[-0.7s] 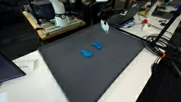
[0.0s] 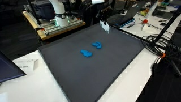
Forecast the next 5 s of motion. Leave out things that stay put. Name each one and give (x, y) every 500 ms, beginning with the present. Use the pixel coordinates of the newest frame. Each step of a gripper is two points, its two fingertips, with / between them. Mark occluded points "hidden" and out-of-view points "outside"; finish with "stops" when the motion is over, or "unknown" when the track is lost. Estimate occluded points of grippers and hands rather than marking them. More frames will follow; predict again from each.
white plastic scraper: (105, 27) (104, 28) (103, 31) (100, 36) (97, 41) (94, 44) (91, 45) (91, 39) (92, 33) (96, 26) (98, 21)
gripper: (105, 24)/(105, 24) (105, 25)/(105, 24) (102, 28)/(103, 28) (99, 35)/(99, 34) (96, 40)/(96, 40) (91, 42)/(92, 42) (89, 43)/(90, 43) (90, 37)/(91, 37) (91, 31)/(91, 31) (95, 25)/(96, 24) (99, 18)/(99, 18)

